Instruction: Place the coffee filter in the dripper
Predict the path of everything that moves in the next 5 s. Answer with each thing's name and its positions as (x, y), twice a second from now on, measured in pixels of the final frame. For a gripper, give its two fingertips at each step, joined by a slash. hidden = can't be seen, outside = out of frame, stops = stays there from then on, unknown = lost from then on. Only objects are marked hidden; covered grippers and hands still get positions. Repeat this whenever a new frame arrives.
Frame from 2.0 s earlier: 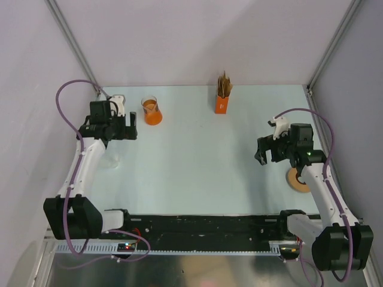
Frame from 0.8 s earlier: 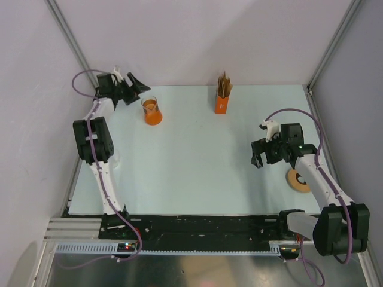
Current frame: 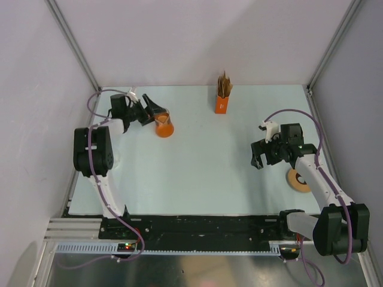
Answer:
glass carafe with orange liquid: (163, 124) (177, 130) (183, 132) (184, 134) (187, 140) (191, 145) (196, 151) (199, 155) stops
wooden ring holder: (300, 179) (300, 179) (300, 179) (300, 179) (300, 179) (300, 179) (300, 179) (301, 179) (302, 178) (298, 177) (278, 175)
robot's left gripper: (158, 118)/(166, 111) (173, 133)/(181, 126) (174, 134)/(181, 129) (161, 111)/(167, 106) (182, 122)/(185, 117) (191, 141)/(194, 135) (176, 141)/(183, 143) (141, 143)/(157, 153) (142, 151)/(157, 163) stops
robot's right gripper: (252, 163)/(268, 156) (252, 164)/(268, 156) (253, 164)/(269, 157) (253, 163)/(269, 157) (253, 164)/(269, 157) (252, 165)/(268, 158) (241, 169)/(254, 158) (279, 168)/(298, 162) (308, 180)/(325, 181) (307, 180)/(318, 183) (276, 164)/(283, 165)

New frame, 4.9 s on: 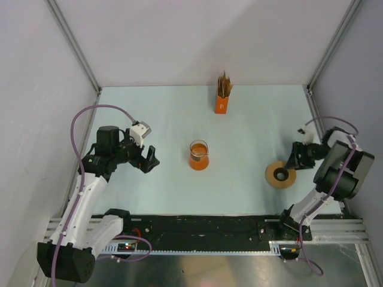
wooden ring holder: (281, 175) (268, 176) (266, 173) (262, 169) (256, 159) (238, 142) (250, 119) (224, 127) (210, 137) (204, 143) (201, 146)
robot's left gripper: (144, 150)/(159, 162) (144, 150)/(159, 162) (145, 151)/(160, 163) (145, 152)/(160, 164) (145, 153)/(160, 164) (146, 149)/(161, 158) (146, 145)/(162, 153) stops
robot's right gripper: (284, 168)/(291, 169) (258, 158)/(265, 161) (274, 166)/(280, 170) (275, 168)/(275, 168) (267, 152)/(267, 152) (247, 134)/(247, 134) (263, 115)/(263, 115) (238, 122)/(238, 122) (219, 132)/(219, 132) (215, 139)/(215, 139) (211, 141)/(212, 141)

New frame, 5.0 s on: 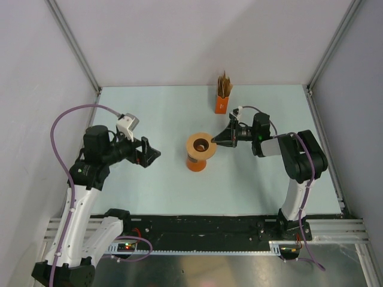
clear glass dripper: hidden hidden hidden hidden hidden hidden (109, 158) (109, 158) (112, 158) (123, 145) (167, 130)
robot's left gripper: (144, 143)/(160, 152) (144, 144)/(160, 153) (145, 145)/(161, 154) (145, 145)/(161, 154) (144, 145)/(160, 154) (119, 148)/(139, 154) (90, 164)/(109, 158) (87, 164)/(103, 157) (100, 162)/(107, 159) (112, 149)/(112, 149) (158, 121)/(158, 121)
robot's right gripper: (211, 141)/(212, 141) (209, 142)/(209, 143) (207, 142)/(207, 142) (206, 142)/(206, 142) (206, 138)/(207, 143) (214, 132)/(219, 139) (225, 133)/(232, 135) (224, 135)/(232, 136) (225, 135)/(232, 138) (226, 135)/(234, 138) (230, 135)/(239, 132)

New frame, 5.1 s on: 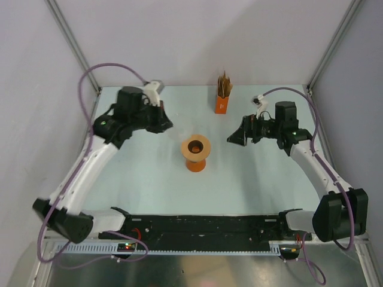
clear glass dripper: (181, 126) (193, 136) (199, 141) (197, 139) stops
robot's left gripper: (172, 124)/(172, 124) (190, 138)/(190, 138) (192, 137)/(192, 137) (188, 134)/(188, 134) (189, 139)/(189, 139) (189, 138)/(190, 138) (184, 134)/(189, 134) (182, 137)/(187, 138) (186, 138)/(187, 138) stops
robot's right gripper: (227, 139)/(238, 134) (224, 147)/(235, 138) (224, 147)/(235, 139) (224, 147)/(235, 139) (224, 147)/(235, 139) (223, 148)/(234, 139) (215, 142)/(224, 136) (204, 139)/(211, 137) (204, 136)/(206, 135) stops

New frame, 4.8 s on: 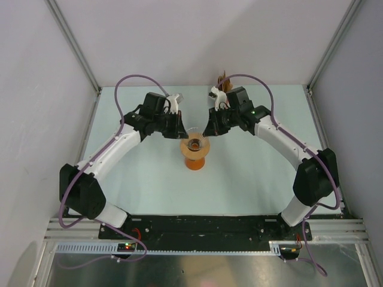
robot's left gripper: (187, 137)/(187, 137) (187, 137)/(187, 137) (186, 137)/(187, 137) (181, 136)/(191, 138) (161, 112)/(179, 115) (153, 113)/(172, 116) (155, 115)/(174, 117) (156, 116)/(174, 117) stops
robot's right gripper: (204, 135)/(204, 135) (203, 134)/(203, 134) (202, 135)/(203, 134) (199, 141)/(208, 136) (220, 100)/(230, 97) (231, 89)/(238, 88) (237, 82)/(242, 83) (232, 81)/(236, 82) (231, 83)/(234, 84) stops

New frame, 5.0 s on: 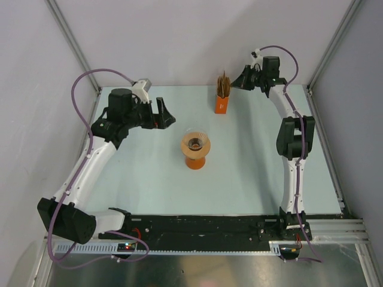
brown paper coffee filter: (227, 87) (239, 64) (236, 66) (221, 87) (212, 95) (204, 102) (198, 108) (196, 109) (197, 109) (198, 105) (212, 79)
brown paper coffee filter: (226, 87) (239, 64) (236, 66) (221, 87) (212, 95) (204, 102) (198, 108) (196, 109) (197, 109) (195, 111) (186, 109)
robot's left gripper: (157, 118)/(174, 119) (151, 115)/(169, 116) (154, 111)/(170, 117) (171, 111)/(183, 121) (179, 113)/(186, 127) (187, 114)/(188, 135) (192, 117)/(192, 138) (195, 120)/(195, 138) (196, 126)/(195, 136) (196, 132)/(196, 132) (193, 135)/(193, 135)
robot's right gripper: (232, 85)/(232, 85) (245, 61)/(245, 61) (248, 62)/(248, 62) (229, 83)/(229, 83) (223, 90)/(223, 90) (214, 98)/(214, 98) (212, 101)/(212, 101) (213, 103)/(213, 103) (213, 102)/(213, 102) (215, 100)/(215, 100) (228, 86)/(228, 86)

